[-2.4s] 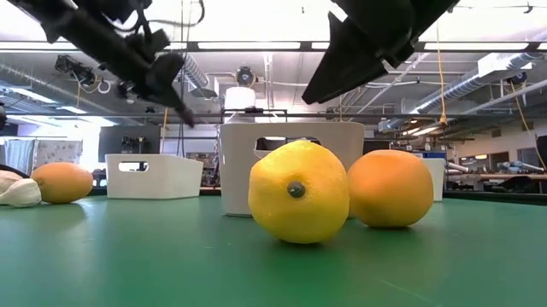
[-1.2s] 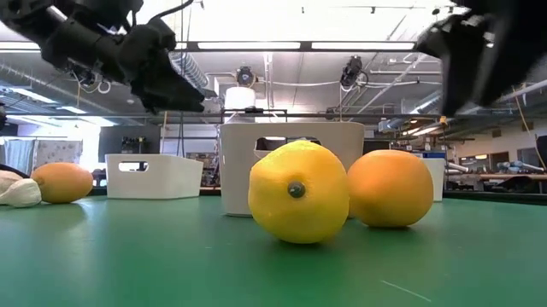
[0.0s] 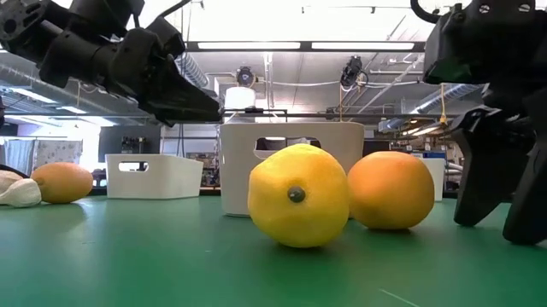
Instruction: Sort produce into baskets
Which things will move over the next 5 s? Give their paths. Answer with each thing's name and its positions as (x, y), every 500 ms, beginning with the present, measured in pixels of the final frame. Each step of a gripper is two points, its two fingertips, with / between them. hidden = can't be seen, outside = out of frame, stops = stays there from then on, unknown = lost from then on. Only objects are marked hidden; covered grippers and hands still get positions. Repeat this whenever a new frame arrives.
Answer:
orange fruit: (391, 190) (373, 188) (371, 188) (372, 172) (380, 92) (374, 60) (378, 90) (395, 132) (406, 170) (408, 177) (408, 177)
robot's left gripper: (221, 116)/(219, 106) (221, 113)/(218, 103) (220, 112)/(216, 102) (220, 113)/(216, 102) (218, 112)/(214, 99) (226, 95)/(222, 85) (223, 129)/(224, 126) (223, 131)/(224, 127) (222, 133)/(224, 129) (227, 130)/(231, 126) (229, 125)/(233, 121)
robot's right gripper: (512, 265)/(465, 241) (430, 192)/(404, 183) (382, 165)/(365, 175) (361, 213)/(355, 210) (382, 113)/(373, 133) (362, 56)/(369, 63) (374, 101)/(387, 96) (390, 143)/(405, 138) (375, 145)/(395, 143) (333, 124)/(335, 126) (325, 156)/(316, 159)

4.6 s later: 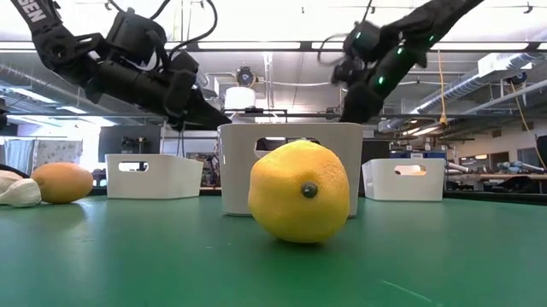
orange fruit: (61, 182) (61, 182) (61, 182) (61, 182) (61, 182) (61, 182) (61, 182) (61, 182) (61, 182) (64, 182) (139, 133)
robot's left gripper: (228, 127)/(232, 123) (229, 125)/(233, 121) (227, 130)/(230, 127) (224, 133)/(229, 129) (224, 135)/(228, 132) (216, 139)/(223, 138) (190, 127)/(195, 121) (126, 141)/(135, 135) (82, 152)/(95, 146) (58, 187)/(76, 183) (120, 155)/(131, 147)
robot's right gripper: (331, 138)/(332, 140) (321, 161)/(311, 164) (315, 182)/(304, 183) (316, 161)/(315, 160) (368, 148)/(376, 142) (373, 149)/(387, 143) (333, 125)/(348, 127) (311, 114)/(323, 122) (310, 111)/(322, 121) stops

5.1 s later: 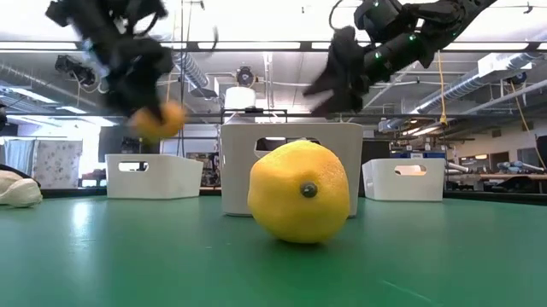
orange fruit: (157, 120) (241, 87) (256, 91) (284, 101) (361, 131) hidden hidden hidden hidden hidden hidden
garlic bulb: (4, 186) (4, 186) (4, 186) (4, 186) (4, 186) (4, 186) (4, 186) (4, 186) (6, 187) (35, 179) (136, 124)
robot's left gripper: (156, 134)/(165, 123) (241, 96)/(248, 95) (265, 90)/(274, 90) (247, 106)/(257, 111) (215, 134)/(219, 138) (199, 143)/(201, 147) (121, 152)/(120, 163) (44, 155)/(37, 165) (12, 169)/(6, 181) (1, 185)/outside (118, 134)/(119, 137)
robot's right gripper: (303, 93)/(310, 112) (270, 69)/(273, 93) (256, 65)/(263, 87) (271, 90)/(279, 103) (352, 129)/(368, 129) (370, 157)/(390, 151) (356, 129)/(378, 126) (331, 110)/(350, 116) (329, 109)/(347, 115) (329, 108)/(346, 113) (310, 89)/(322, 105)

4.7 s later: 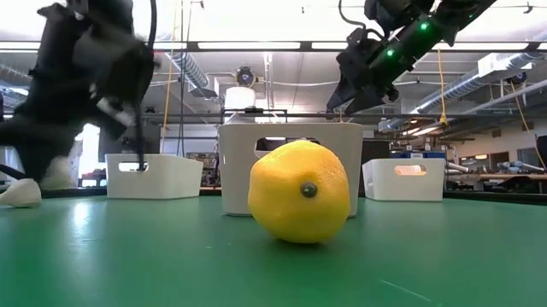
garlic bulb: (53, 173) (191, 91) (243, 58) (255, 51) (271, 95) (299, 125) hidden hidden hidden hidden hidden
robot's left gripper: (37, 175)/(31, 184) (184, 104)/(184, 104) (250, 68)/(251, 69) (255, 66)/(257, 67) (240, 85)/(245, 85) (234, 109)/(237, 108) (245, 116)/(246, 112) (252, 117)/(255, 115) (247, 124)/(251, 122) (243, 132)/(247, 129) (247, 127)/(250, 125)
robot's right gripper: (328, 107)/(345, 113) (288, 71)/(296, 96) (268, 50)/(270, 84) (268, 40)/(267, 65) (275, 77)/(275, 78) (312, 126)/(313, 129) (298, 99)/(302, 111) (294, 147)/(300, 151) (282, 172)/(286, 174) (281, 190)/(284, 192) (286, 157)/(287, 159)

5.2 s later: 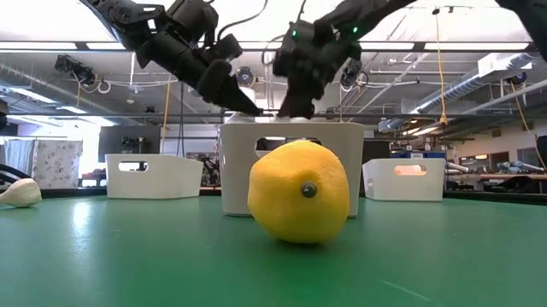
garlic bulb: (294, 123) (280, 96) (298, 129) hidden hidden hidden hidden hidden hidden hidden hidden
white plastic basket: (291, 169) (291, 169) (291, 169) (291, 169) (291, 169) (291, 169) (290, 168) (290, 169) (290, 169) (290, 169) (252, 170)
robot's left gripper: (258, 113)/(260, 113) (276, 81)/(271, 87) (267, 96)/(263, 103) (251, 120)/(253, 123) (261, 159)/(260, 165) (277, 188)/(276, 194) (272, 186)/(273, 187) (280, 129)/(278, 126) (294, 120)/(288, 119) (290, 153)/(287, 151) (273, 138)/(272, 133)
robot's right gripper: (278, 115)/(278, 119) (273, 87)/(271, 93) (296, 126)/(294, 134) (275, 119)/(276, 127) (293, 145)/(297, 152) (293, 143)/(296, 151) (296, 145)/(298, 152) (312, 151)/(313, 158) (356, 157)/(358, 157) (369, 175)/(371, 174) (341, 175)/(346, 173)

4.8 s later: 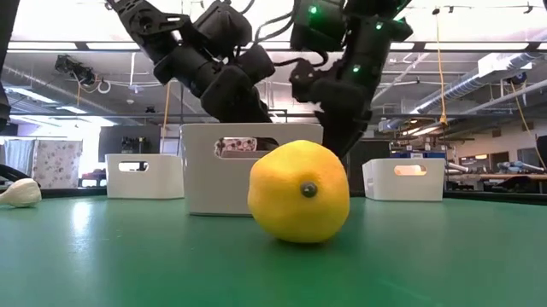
yellow lemon: hidden hidden hidden hidden hidden hidden (72, 46) (233, 2) (258, 20) (290, 58) (345, 119)
robot's left gripper: (288, 144)/(285, 141) (252, 111)/(249, 103) (155, 103)/(138, 85) outside outside outside (83, 48)/(55, 25) outside (267, 12)/(273, 9) (257, 34)/(268, 37) (242, 91)/(250, 96)
robot's right gripper: (323, 170)/(328, 171) (380, 152)/(384, 149) (389, 104)/(393, 107) (387, 67)/(387, 84) (392, 57)/(390, 77) (368, 40)/(371, 62) outside/(309, 13) outside outside/(272, 35) (265, 38)/(273, 58) (337, 114)/(350, 115)

